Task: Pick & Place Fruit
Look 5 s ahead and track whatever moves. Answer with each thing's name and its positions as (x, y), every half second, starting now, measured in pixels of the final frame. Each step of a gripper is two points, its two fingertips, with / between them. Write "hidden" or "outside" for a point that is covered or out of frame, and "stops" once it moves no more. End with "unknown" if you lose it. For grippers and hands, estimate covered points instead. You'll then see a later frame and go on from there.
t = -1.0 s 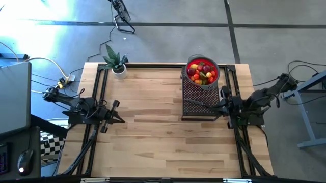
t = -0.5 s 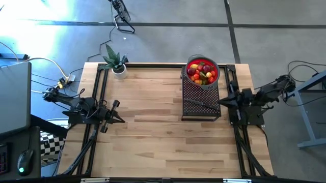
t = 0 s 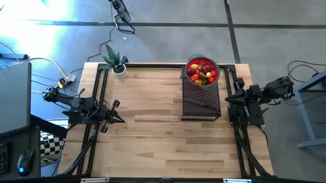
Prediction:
robot's right gripper: (224, 99)/(224, 99) (228, 102)/(228, 102) (226, 105)/(226, 105) (218, 112)/(218, 112) (216, 110)/(216, 110) (210, 108)/(210, 108) (209, 109)/(208, 109) (206, 114)/(206, 114) (205, 111)/(205, 111) stops

